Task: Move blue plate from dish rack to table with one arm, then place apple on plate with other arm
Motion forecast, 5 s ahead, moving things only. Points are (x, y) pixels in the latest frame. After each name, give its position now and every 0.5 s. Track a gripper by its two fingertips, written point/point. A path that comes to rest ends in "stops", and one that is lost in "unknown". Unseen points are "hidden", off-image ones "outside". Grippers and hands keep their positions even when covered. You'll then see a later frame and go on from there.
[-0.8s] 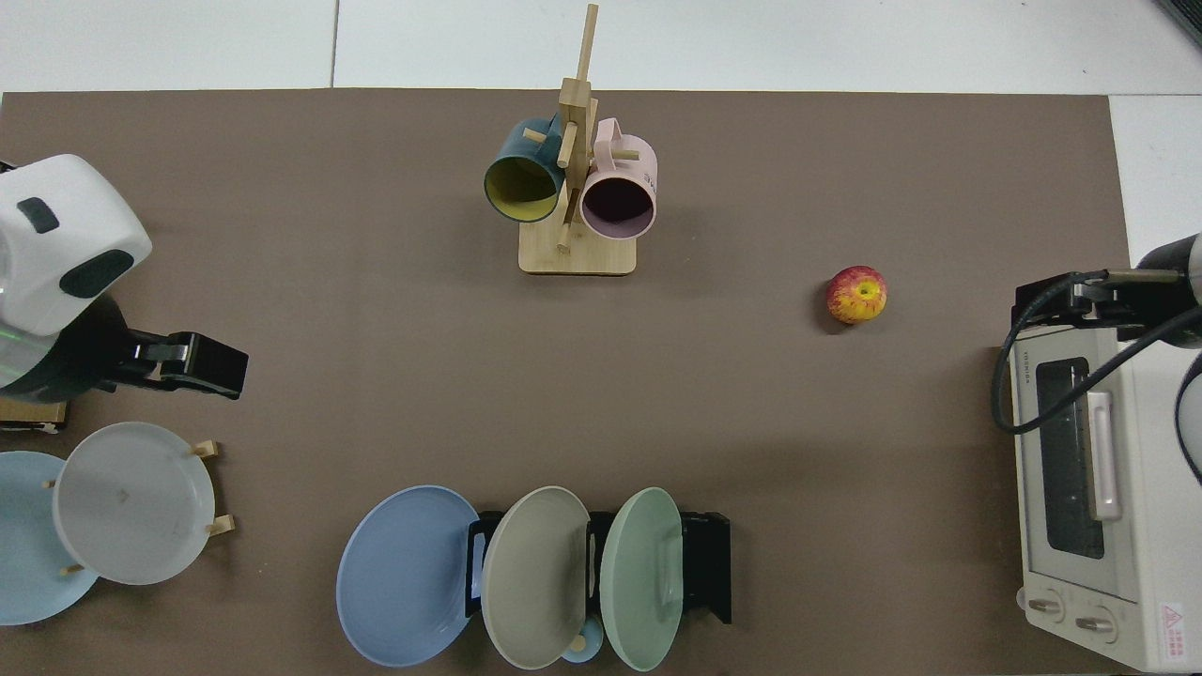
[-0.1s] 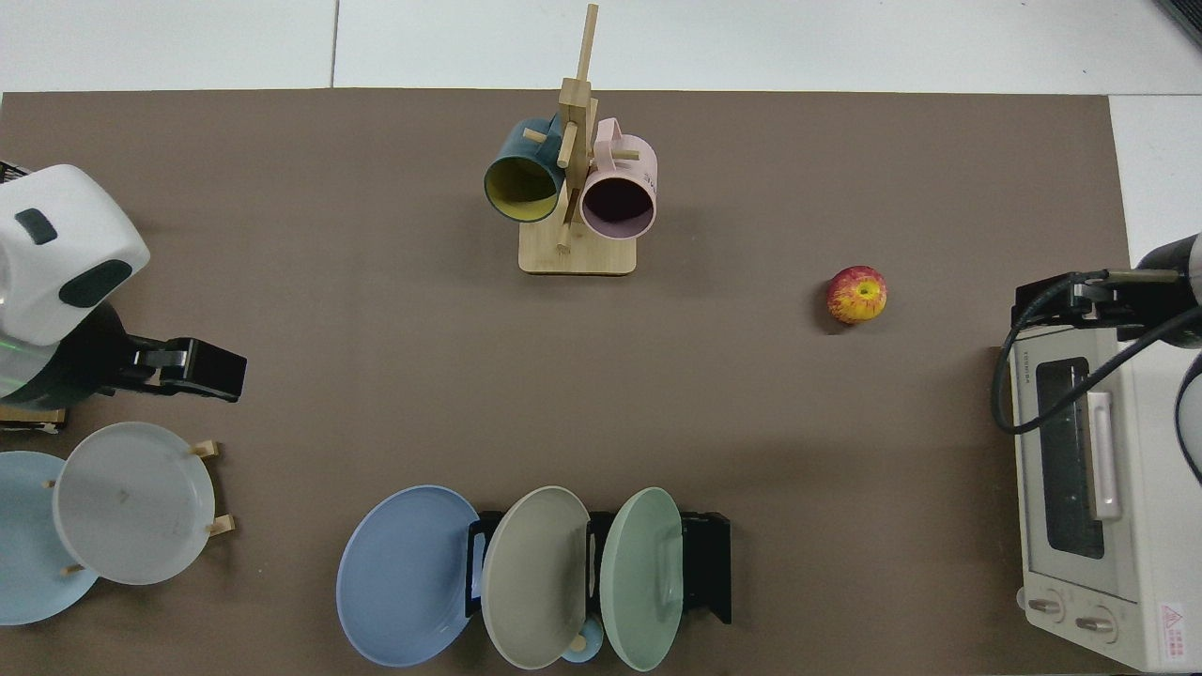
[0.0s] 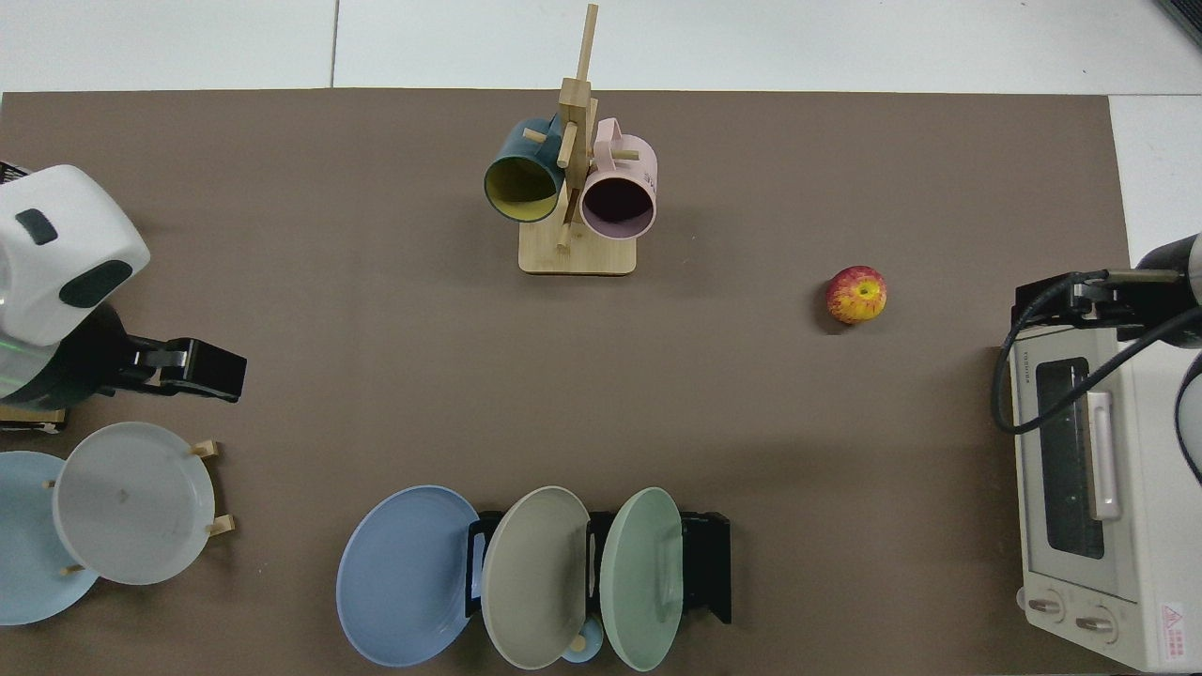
blue plate: (408, 575) (408, 575) (408, 575) (408, 575) (408, 575) (412, 579) (398, 561) (386, 495) (439, 390) (493, 368) (560, 364)
robot's left gripper: (229, 388)/(111, 384) (243, 402)/(128, 398) (316, 447)/(217, 441) (387, 529)/(304, 519) (401, 566)/(321, 556) (405, 580)/(369, 573) (372, 579)/(359, 576) (348, 484)/(336, 485) (412, 394)/(404, 397) (487, 366)/(479, 368) (522, 369)/(500, 373)
robot's right gripper: (1120, 331)/(1021, 320) (1119, 331)/(1021, 320) (1107, 335)/(1008, 326) (1105, 335)/(1006, 326) (1098, 329)/(1000, 320) (1038, 291)/(949, 285) (970, 258)/(891, 252) (897, 256)/(827, 256) (884, 281)/(818, 282) (866, 298)/(819, 299) (872, 291)/(824, 291)

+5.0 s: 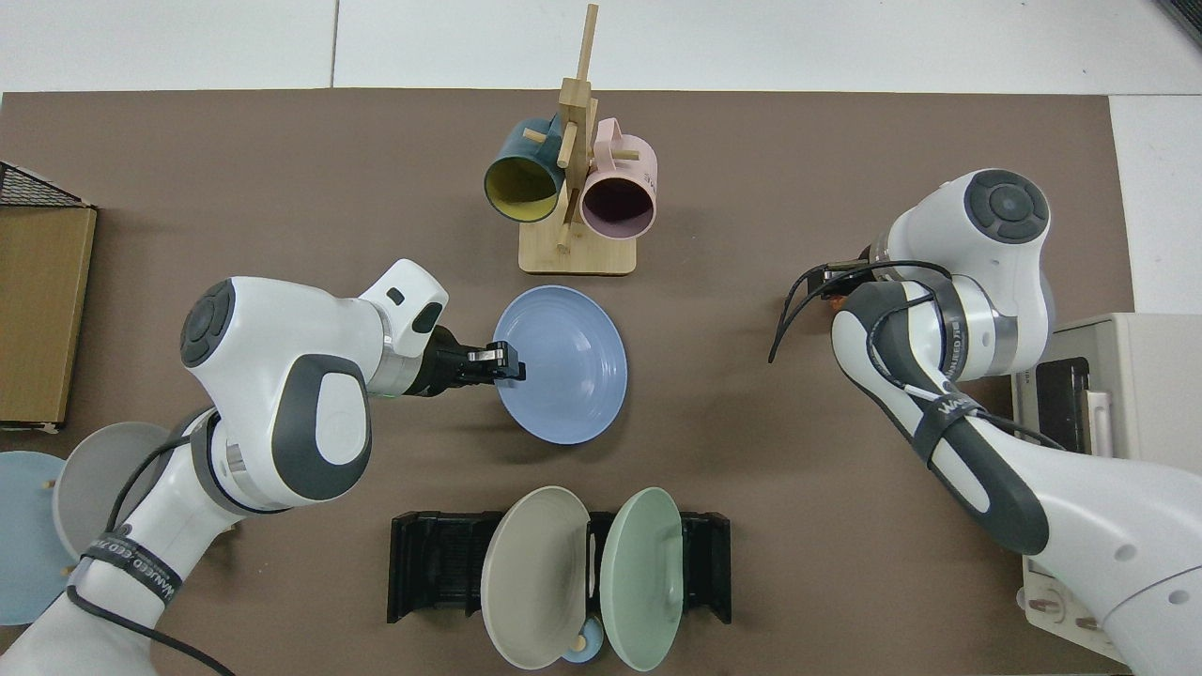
red-yellow apple: (856, 295) (875, 293) (913, 293) (901, 297) (851, 311) (775, 331) (630, 364) hidden (577, 379) stops
robot's left gripper: (522, 369)/(502, 373) (520, 370)/(487, 376) (423, 364)/(364, 363) (307, 387)/(207, 384) (269, 382)/(160, 378) (265, 351)/(155, 346) (256, 367)/(143, 363) (235, 372)/(122, 370) (229, 373)/(114, 371) (221, 372)/(106, 371) (218, 371)/(103, 371)
robot's right gripper: (871, 292)/(823, 292) (905, 282)/(851, 282) (943, 291)/(883, 291) (927, 292)/(867, 292) (814, 327)/(753, 321) (707, 357)/(648, 343) (621, 372)/(571, 352) (601, 386)/(556, 367) (608, 386)/(547, 359) (748, 303)/(673, 285) (937, 251)/(854, 255)

